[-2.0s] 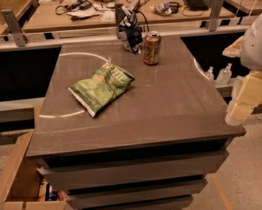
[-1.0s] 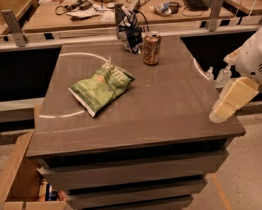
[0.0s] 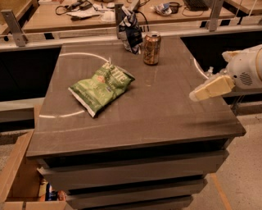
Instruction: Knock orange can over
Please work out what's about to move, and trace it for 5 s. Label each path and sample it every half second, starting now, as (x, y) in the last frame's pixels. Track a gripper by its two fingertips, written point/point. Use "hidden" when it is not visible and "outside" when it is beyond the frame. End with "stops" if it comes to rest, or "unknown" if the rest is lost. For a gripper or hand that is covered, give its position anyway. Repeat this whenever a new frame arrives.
orange can: (152, 48) (152, 48) (152, 48) (152, 48) (152, 48) (152, 48) (152, 48) (152, 48) (152, 48) (153, 48) (160, 45)
robot gripper: (192, 97)/(223, 54) (188, 88)/(221, 54) (185, 85)/(221, 53) (177, 74)/(215, 48) (167, 69)/(201, 47) (158, 66)/(190, 45) (149, 64)/(179, 43) (144, 61)/(169, 42) (143, 58)/(158, 43) (143, 54)/(151, 43) (151, 52)/(158, 41)

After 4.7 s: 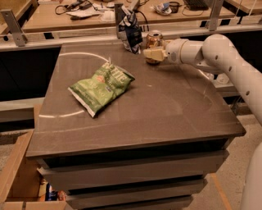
orange can: (154, 48) (163, 44) (170, 44) (172, 45) (170, 47) (168, 49) (163, 56) (157, 63) (154, 69) (155, 71) (155, 73)
robot gripper: (145, 53)/(151, 43) (154, 51)/(162, 39) (162, 54)/(168, 36) (167, 59)/(170, 35) (168, 61)/(167, 37) (168, 64)/(165, 39) (165, 69)/(157, 46) (162, 75)/(149, 54) (160, 80)/(145, 61) (161, 80)/(144, 63) (163, 80)/(143, 66)

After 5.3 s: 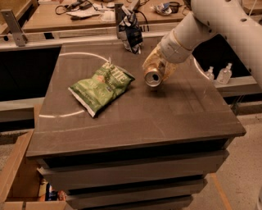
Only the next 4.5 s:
orange can: (155, 73) (154, 75) (152, 76) (150, 78) (147, 81) stops
robot gripper: (163, 81)/(143, 67) (162, 82)/(142, 69) (161, 83)/(140, 71) (164, 85)/(136, 68) (176, 88)/(129, 59) (176, 87)/(129, 56) (176, 84)/(131, 50) (179, 83)/(138, 45) (187, 81)/(154, 37) (192, 80)/(165, 32)

